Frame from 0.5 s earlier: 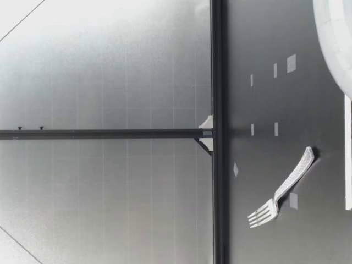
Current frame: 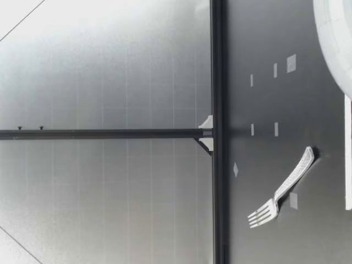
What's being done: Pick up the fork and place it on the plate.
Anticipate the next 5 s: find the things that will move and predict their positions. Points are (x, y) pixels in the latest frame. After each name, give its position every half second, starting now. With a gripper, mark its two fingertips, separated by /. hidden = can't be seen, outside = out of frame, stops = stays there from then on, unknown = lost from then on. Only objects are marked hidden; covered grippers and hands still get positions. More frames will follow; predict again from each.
robot's left gripper: outside outside outside outside outside outside outside outside outside outside (32, 259)/outside
robot's right gripper: outside (59, 89)/(63, 88) (178, 187)/(180, 165) (223, 214)/(220, 188) (253, 213)/(246, 186) (260, 213)/(252, 187) (261, 210)/(255, 189) (262, 199)/(261, 194) (100, 215)/(100, 215) outside outside

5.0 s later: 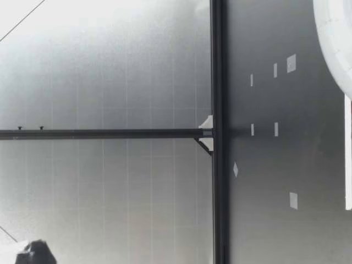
silver fork: hidden hidden hidden hidden (134, 221) (311, 199) (351, 162) hidden hidden hidden hidden
robot's left gripper: (32, 259)/outside (28, 251)/outside outside outside outside outside outside outside outside outside (158, 213)/(168, 242)
robot's right gripper: outside outside outside outside outside/(1, 113) outside/(18, 108) (5, 108)/(40, 102) (3, 108)/(38, 102) (2, 108)/(37, 102) (2, 108)/(37, 102) outside/(30, 101)

